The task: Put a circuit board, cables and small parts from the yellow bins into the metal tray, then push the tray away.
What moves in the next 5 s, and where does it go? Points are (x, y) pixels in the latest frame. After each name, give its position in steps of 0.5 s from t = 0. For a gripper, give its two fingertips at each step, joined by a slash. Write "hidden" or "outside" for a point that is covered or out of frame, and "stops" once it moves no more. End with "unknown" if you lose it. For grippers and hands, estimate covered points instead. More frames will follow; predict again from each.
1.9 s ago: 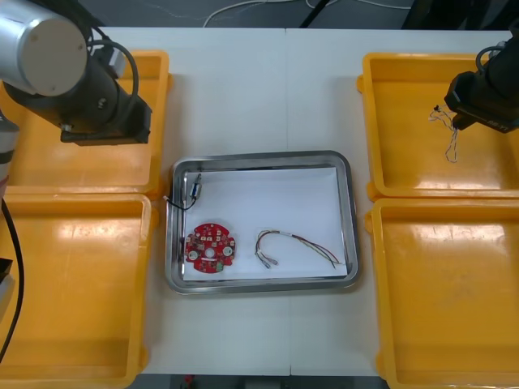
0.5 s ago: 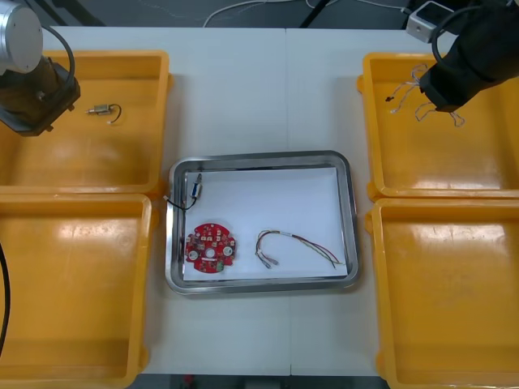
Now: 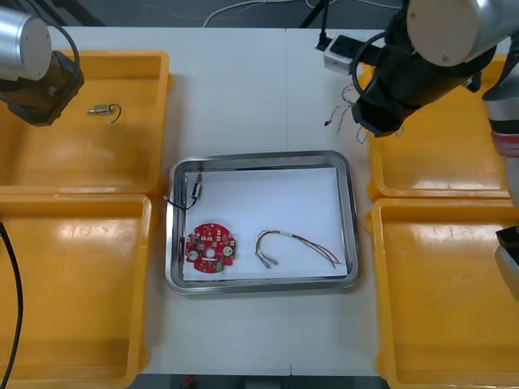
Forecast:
thin blue and white cable: (362, 116) (316, 162) (292, 191) (285, 196) stops
small brass part with black wire: (105, 112) (105, 112) (105, 112) (105, 112) (105, 112) (104, 113) (103, 115) (102, 117) (101, 112) (99, 106) (88, 104)
robot's left gripper: (73, 94)/(58, 112) (81, 99)/(73, 119) (87, 94)/(78, 114) (92, 96)/(84, 115) (96, 97)/(90, 116) (100, 100)/(92, 118) (104, 102)/(97, 120) (107, 108)/(102, 123) (109, 116)/(106, 122) (105, 104)/(102, 110) (94, 102)/(89, 108)
robot's right gripper: (368, 115)/(369, 115) (326, 159)/(326, 158) (293, 188)/(293, 188) (286, 196)/(286, 194) (283, 207)/(290, 183) (303, 198)/(312, 173) (325, 169)/(346, 149) (370, 155)/(399, 148) (409, 158)/(440, 159) (459, 183)/(492, 188) (494, 211)/outside

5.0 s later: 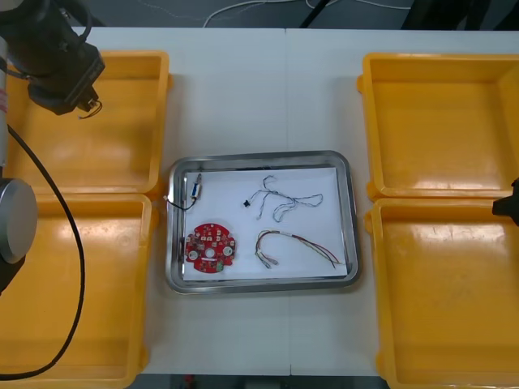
small brass part with black wire: (88, 104) (107, 106) (155, 139) (178, 168) (200, 181) (202, 184) (204, 189) (205, 191) stops
robot's left gripper: (94, 102)/(89, 108) (115, 103)/(110, 109) (165, 138)/(158, 142) (189, 168)/(182, 171) (212, 181)/(205, 183) (213, 185)/(206, 186) (216, 191)/(208, 191) (216, 193)/(209, 194) (224, 194)/(202, 194) (228, 195)/(203, 195) (215, 189)/(186, 189)
robot's right gripper: (494, 211)/outside (487, 225)/outside (480, 235)/(515, 240) (482, 241)/(517, 244) stops

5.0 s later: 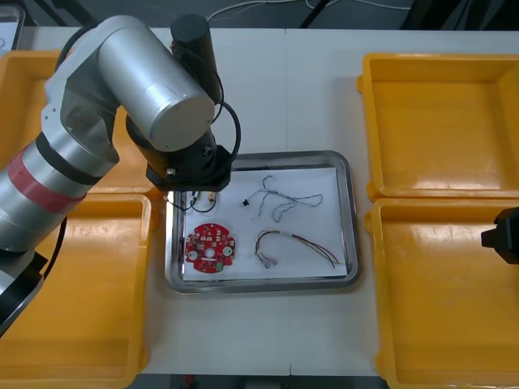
thin blue and white cable: (283, 199) (283, 199) (283, 199) (283, 199) (283, 199) (283, 199) (283, 199) (283, 199) (283, 199) (289, 203) (289, 175)
small brass part with black wire: (208, 194) (208, 194) (208, 194) (208, 194) (208, 194) (208, 194) (208, 194) (208, 194) (208, 194) (216, 191) (216, 165)
metal tray: (262, 222) (262, 222) (262, 222) (262, 222) (262, 222) (262, 222) (262, 222) (262, 222) (262, 222) (265, 224) (266, 195)
red circuit board: (210, 248) (210, 248) (210, 248) (210, 248) (210, 248) (210, 248) (210, 248) (210, 248) (210, 248) (212, 244) (214, 216)
multicoloured wire harness: (297, 249) (297, 249) (297, 249) (297, 249) (297, 249) (297, 249) (297, 249) (297, 249) (297, 249) (298, 253) (298, 224)
small blue part with black wire: (187, 194) (187, 194) (187, 194) (187, 194) (187, 194) (187, 194) (187, 194) (187, 194) (187, 194) (195, 190) (195, 165)
robot's left gripper: (215, 189)/(186, 189) (176, 155)/(145, 156) (106, 159)/(74, 156) (50, 181)/(16, 183) (46, 177)/(14, 182) (47, 177)/(16, 179) (49, 179)/(18, 179) (48, 179)/(17, 178) (47, 178)/(15, 178) stops
robot's right gripper: (483, 241)/(517, 244) (483, 242)/(517, 244) (479, 244)/(514, 245) (407, 265)/(436, 255) (365, 280)/(389, 261) (316, 283)/(330, 257) (281, 283)/(287, 255) (260, 303)/(263, 274) (257, 306)/(260, 278) (257, 292)/(257, 284) (258, 260)/(259, 252)

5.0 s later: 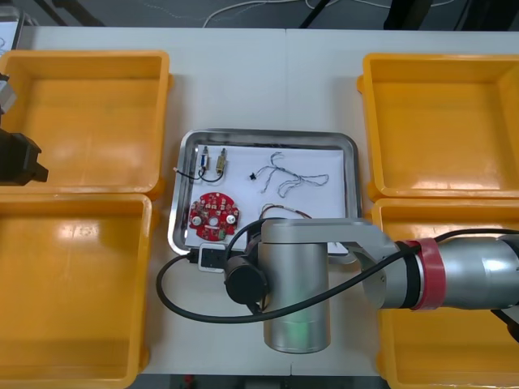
thin blue and white cable: (289, 175) (291, 153) (292, 131) (287, 111) (281, 94) (283, 78) (283, 73) stops
small brass part with black wire: (216, 165) (220, 146) (222, 125) (219, 106) (213, 89) (217, 71) (218, 66) stops
metal tray: (266, 195) (270, 172) (271, 149) (268, 128) (262, 109) (262, 92) (263, 86) stops
red circuit board: (214, 216) (221, 194) (223, 171) (221, 151) (216, 133) (218, 113) (218, 108) stops
multicoloured wire harness: (298, 224) (303, 199) (303, 175) (300, 154) (294, 134) (294, 117) hidden hidden (294, 112) hidden (294, 112)
small blue part with black wire: (195, 165) (200, 145) (203, 124) (200, 106) (195, 89) (199, 71) (200, 65) stops
robot's right gripper: (258, 260)/(259, 252) (266, 233)/(266, 226) (273, 205)/(273, 199) (265, 185)/(265, 179) (257, 164)/(257, 158) (259, 143)/(259, 138) (257, 138)/(257, 132) (263, 148)/(264, 124) (266, 152)/(269, 125) (301, 176)/(317, 151) (345, 194)/(371, 179)

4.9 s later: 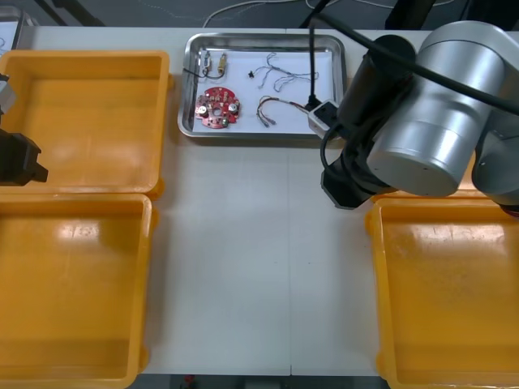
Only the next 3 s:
robot's right gripper: (335, 193)/(359, 175) (397, 200)/(428, 194) (457, 211)/(491, 213) (481, 216)/(514, 217) (477, 215)/(509, 218) (466, 218)/(497, 221) (466, 218)/(497, 221)

